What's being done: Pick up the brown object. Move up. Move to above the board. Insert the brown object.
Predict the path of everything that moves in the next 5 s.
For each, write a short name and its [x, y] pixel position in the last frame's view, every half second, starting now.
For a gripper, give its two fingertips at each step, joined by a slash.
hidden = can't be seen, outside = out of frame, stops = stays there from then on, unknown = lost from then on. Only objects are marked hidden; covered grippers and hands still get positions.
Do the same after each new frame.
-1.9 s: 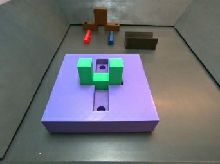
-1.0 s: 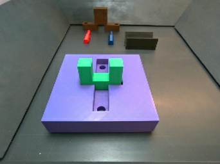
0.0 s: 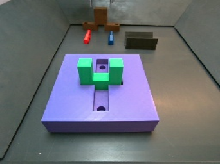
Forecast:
brown T-shaped block: [101, 21] [101, 21] [101, 21] [101, 21] [99, 20] [97, 20] [96, 19] [96, 11] hidden hidden hidden
gripper: [110, 6]/[91, 6] [108, 10]/[91, 8] [108, 14]/[91, 12] [108, 17]/[91, 15] [103, 15]/[95, 14] [101, 15]/[93, 14] [100, 15]/[92, 14] [100, 5]/[92, 4] outside outside outside

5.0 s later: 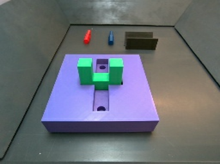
brown T-shaped block: hidden hidden hidden hidden [110, 7] [108, 21] [111, 32] [108, 45] [103, 59] [101, 64] [100, 73]
gripper: outside outside outside outside outside outside [111, 12]/[108, 5] [106, 25]/[107, 17] [104, 45]/[104, 35] [102, 52]/[103, 42] [101, 61]/[103, 51]

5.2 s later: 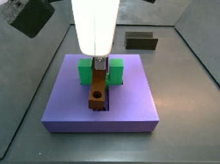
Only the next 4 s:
brown T-shaped block: [99, 76] [99, 77] [100, 77] [102, 78] [99, 77] [101, 77] [102, 78] [100, 80] [101, 83]
gripper: [101, 63]/[102, 53] [101, 64]/[102, 55] [102, 64]/[104, 55] [105, 65]/[106, 55] [101, 65]/[103, 56] [103, 65]/[104, 55] [100, 65]/[102, 55] [98, 68]/[98, 57] [100, 72]/[101, 61]

